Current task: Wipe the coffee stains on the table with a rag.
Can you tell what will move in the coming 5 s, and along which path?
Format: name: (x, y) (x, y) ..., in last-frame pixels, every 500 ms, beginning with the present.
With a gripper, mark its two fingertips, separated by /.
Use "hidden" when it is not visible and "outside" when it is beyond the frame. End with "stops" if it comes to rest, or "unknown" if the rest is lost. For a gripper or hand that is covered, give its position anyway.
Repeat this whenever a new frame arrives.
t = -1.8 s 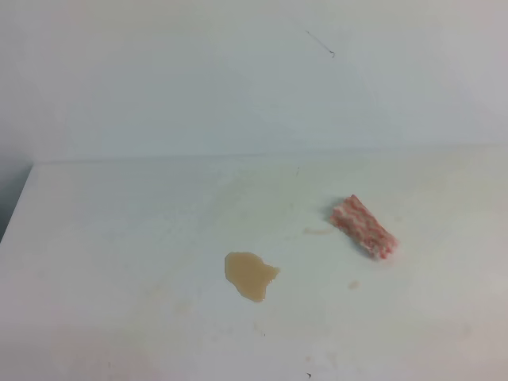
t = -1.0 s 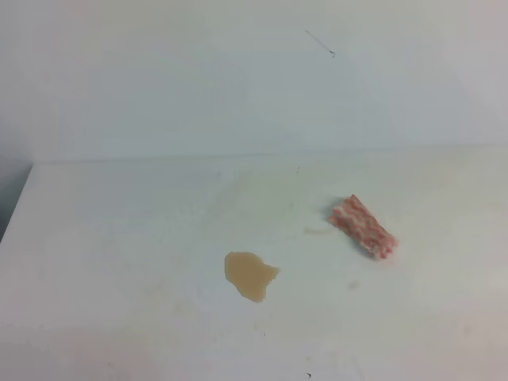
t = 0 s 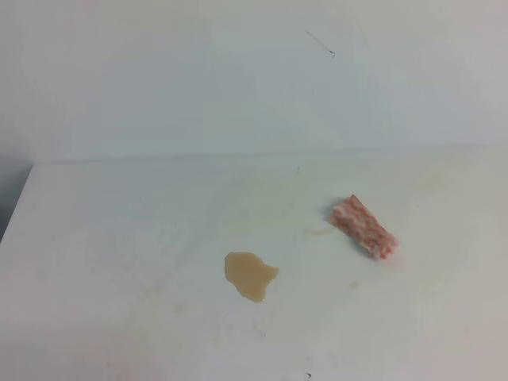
pink and white rag: (364, 227) (364, 227) (364, 227) (364, 227) (364, 227) (364, 228) (365, 235) (325, 237) (257, 235) (248, 246) (254, 261)
black robot gripper: outside outside outside (399, 204)/(403, 216) (359, 207)/(371, 221) (332, 219)/(349, 232) (334, 226)/(357, 238) (297, 224)/(320, 238) (234, 216)/(254, 233) (221, 230)/(243, 244) (220, 251)/(246, 259)

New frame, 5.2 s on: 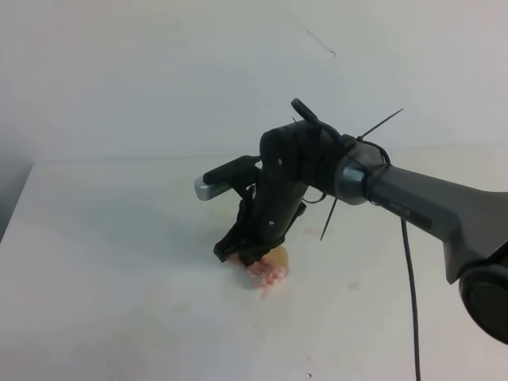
pink and white rag: (256, 267) (258, 261) (260, 256) (259, 263) (263, 268) (339, 225) (376, 240) (380, 245) stops
black robot gripper: (220, 259)/(247, 264) (226, 253)/(251, 260) (231, 247)/(255, 255) (230, 253)/(253, 262) (231, 257)/(257, 267) (311, 205)/(336, 221) (354, 200)/(372, 215) (374, 162)/(388, 172) outside outside outside

